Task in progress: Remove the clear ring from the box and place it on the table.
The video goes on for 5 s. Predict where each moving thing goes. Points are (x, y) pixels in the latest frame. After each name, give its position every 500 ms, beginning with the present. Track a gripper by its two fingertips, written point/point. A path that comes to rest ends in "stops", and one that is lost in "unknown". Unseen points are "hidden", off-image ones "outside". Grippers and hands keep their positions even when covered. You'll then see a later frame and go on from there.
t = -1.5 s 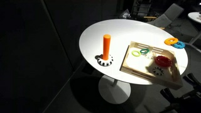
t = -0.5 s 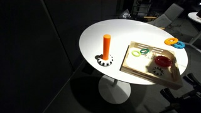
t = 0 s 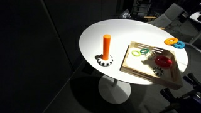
gripper: (199, 21)/(182, 23) (182, 33)/(167, 33) (177, 39)/(163, 40) (177, 40)/(163, 41) (180, 42)/(165, 43) (179, 47)/(163, 48) (174, 49)/(158, 49) (166, 50)/(152, 50) (162, 50)/(148, 50) (159, 49)/(146, 50) (157, 48)/(144, 49)

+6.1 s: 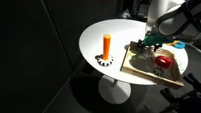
clear ring: (149, 54) (150, 54) (151, 54) (151, 54) (151, 54) (151, 54) (151, 53) (152, 50) (154, 46) (158, 42) (166, 39)
gripper: (154, 51)/(141, 51) (151, 52)/(143, 52) (147, 51)/(146, 51) (150, 51)/(144, 51) (155, 51)/(142, 51) (155, 52)/(142, 52) (155, 53)/(143, 52) (152, 54)/(145, 53) (151, 50)/(147, 49) (155, 40)/(151, 39) (163, 37)/(159, 37)

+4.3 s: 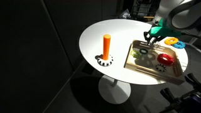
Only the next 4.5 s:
clear ring: (155, 44) (163, 41) (170, 38) (170, 42) (170, 45) (170, 48) stops
gripper: (152, 44)/(148, 44) (159, 37)/(155, 37) (166, 38)/(162, 38) (168, 43)/(164, 43) (168, 44)/(164, 44) (170, 45)/(162, 45) (172, 44)/(158, 45) (172, 38)/(158, 38) (169, 35)/(154, 35) (171, 37)/(156, 36)

